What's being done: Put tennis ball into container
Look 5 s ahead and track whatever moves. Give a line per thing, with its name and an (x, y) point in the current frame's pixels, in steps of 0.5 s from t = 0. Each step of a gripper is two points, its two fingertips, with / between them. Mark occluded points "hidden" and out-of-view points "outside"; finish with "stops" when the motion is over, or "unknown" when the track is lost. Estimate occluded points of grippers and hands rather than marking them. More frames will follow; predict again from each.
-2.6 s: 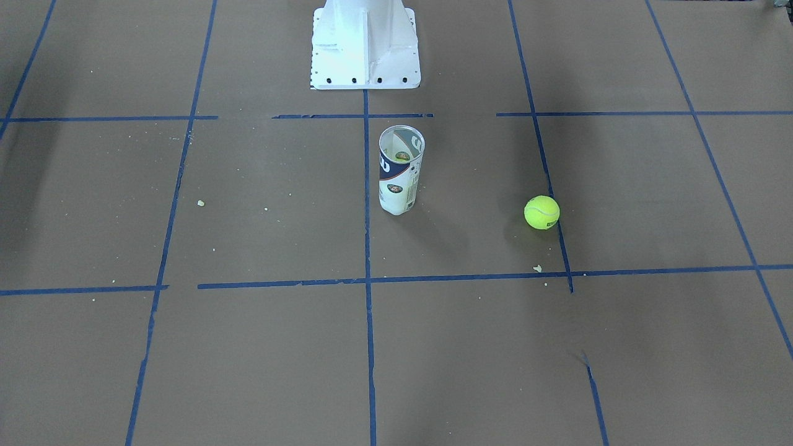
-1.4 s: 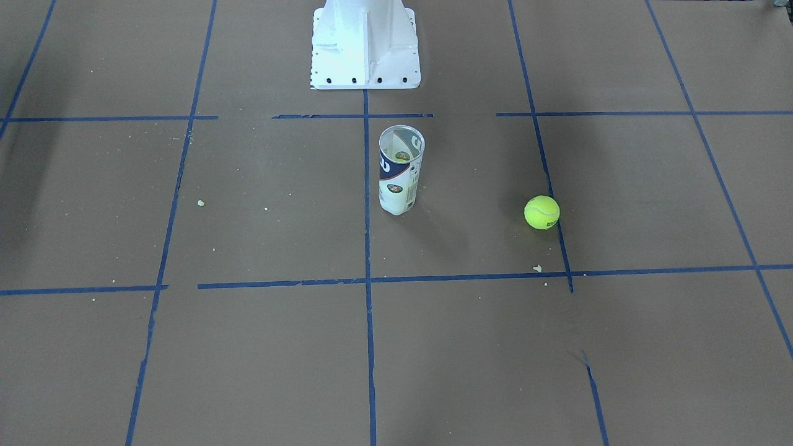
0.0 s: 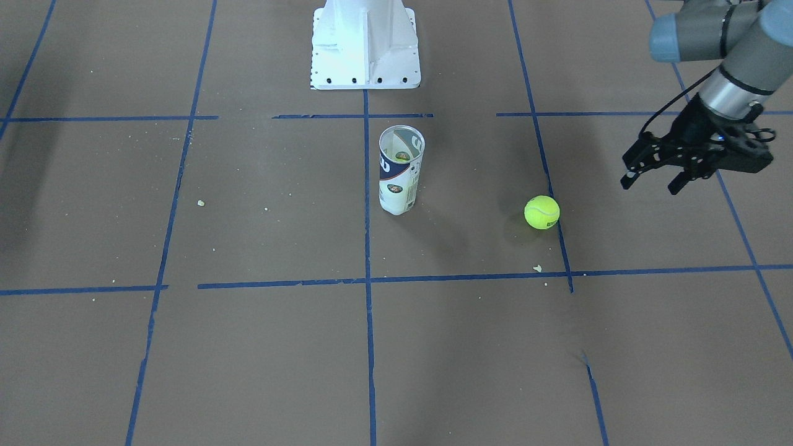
yellow tennis ball: (541, 212) (541, 212) (541, 212) (541, 212) (541, 212) (531, 191) (515, 159) (500, 127) (466, 131) (430, 139) (401, 146)
robot's left gripper: (671, 193)/(626, 187) (593, 207)/(552, 208) (571, 216)/(530, 218) (563, 215)/(523, 217) (558, 216)/(521, 218) (551, 207)/(522, 209) (555, 174)/(521, 176) (505, 129)/(468, 132) (431, 128)/(395, 134) (422, 133)/(387, 139) (430, 131)/(380, 139)

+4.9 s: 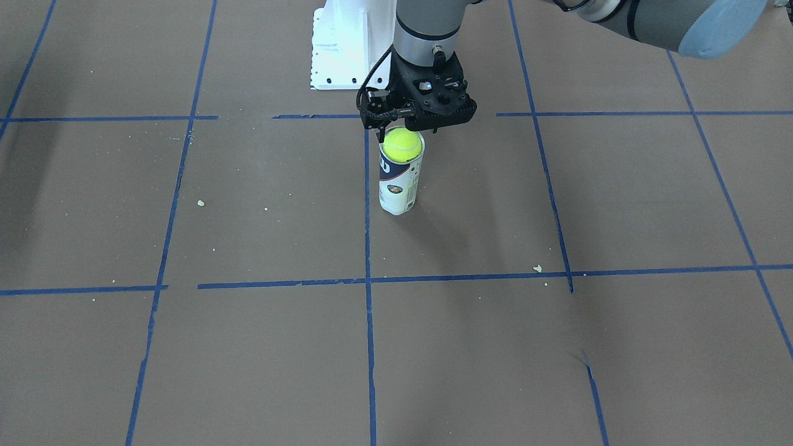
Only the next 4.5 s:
robot's left gripper: (428, 132)/(383, 140) (437, 131)/(385, 137) (530, 164)/(476, 159) (719, 198)/(660, 184) outside/(787, 178) outside/(792, 171) outside outside outside outside

